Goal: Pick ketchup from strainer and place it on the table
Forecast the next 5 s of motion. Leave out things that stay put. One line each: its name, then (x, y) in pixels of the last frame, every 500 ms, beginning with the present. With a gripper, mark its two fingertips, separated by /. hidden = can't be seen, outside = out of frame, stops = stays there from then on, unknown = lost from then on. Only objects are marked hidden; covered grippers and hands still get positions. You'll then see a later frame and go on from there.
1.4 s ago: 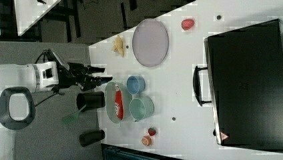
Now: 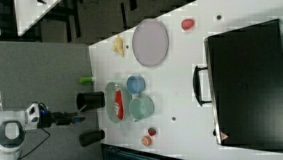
red ketchup bottle: (119, 103) (119, 103) (119, 103) (119, 103) (117, 103) (113, 101) (110, 100) (92, 97) (94, 84) (108, 66) (140, 57)
black robot gripper: (79, 114)/(85, 119) (95, 115)/(101, 118) (112, 116)/(116, 117) (119, 114)/(122, 114) (120, 111)/(122, 112) (118, 111)/(121, 112) (116, 110)/(119, 111) (97, 109)/(101, 110) (98, 98)/(102, 99) (111, 81)/(116, 83) (144, 75)/(148, 77)

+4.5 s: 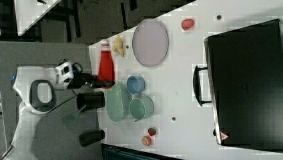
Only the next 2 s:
red ketchup bottle: (106, 67) (140, 57) (154, 66) (168, 76) (175, 81)
black robot gripper: (110, 82)/(115, 84) (144, 74)/(148, 77) (153, 80)/(156, 82) (162, 86)/(165, 88) (167, 89)/(169, 91)

